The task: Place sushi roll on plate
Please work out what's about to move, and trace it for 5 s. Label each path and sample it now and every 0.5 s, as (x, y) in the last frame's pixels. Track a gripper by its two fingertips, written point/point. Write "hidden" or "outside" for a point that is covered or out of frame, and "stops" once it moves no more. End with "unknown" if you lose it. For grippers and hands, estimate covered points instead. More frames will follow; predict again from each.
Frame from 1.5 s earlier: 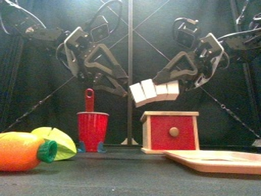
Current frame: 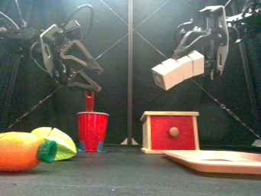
white toy sushi roll: (178, 70) (189, 75) (199, 80) (204, 78) (207, 82) (210, 92) (222, 111) (224, 121) (223, 131) (222, 143) (223, 147)
left gripper: (101, 72)/(101, 89) (101, 73)/(101, 90) (102, 74)/(101, 91) (101, 76)/(101, 93) (101, 77)/(100, 94) stops
right gripper: (173, 58)/(184, 70) (183, 65)/(196, 73) (191, 71)/(206, 75) (196, 70)/(211, 74) (198, 74)/(215, 78) (200, 85)/(218, 88) (208, 105)/(229, 107) (208, 116)/(230, 118) (205, 123)/(228, 125) (198, 122)/(225, 125) (197, 126)/(225, 129)

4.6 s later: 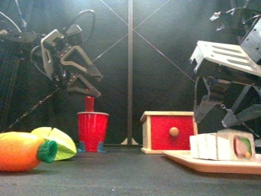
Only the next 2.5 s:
right gripper: (197, 122)/(224, 125) (199, 128)/(227, 130) (203, 135)/(231, 136) (200, 137)/(230, 138) (196, 135)/(227, 137) (202, 119)/(233, 121)

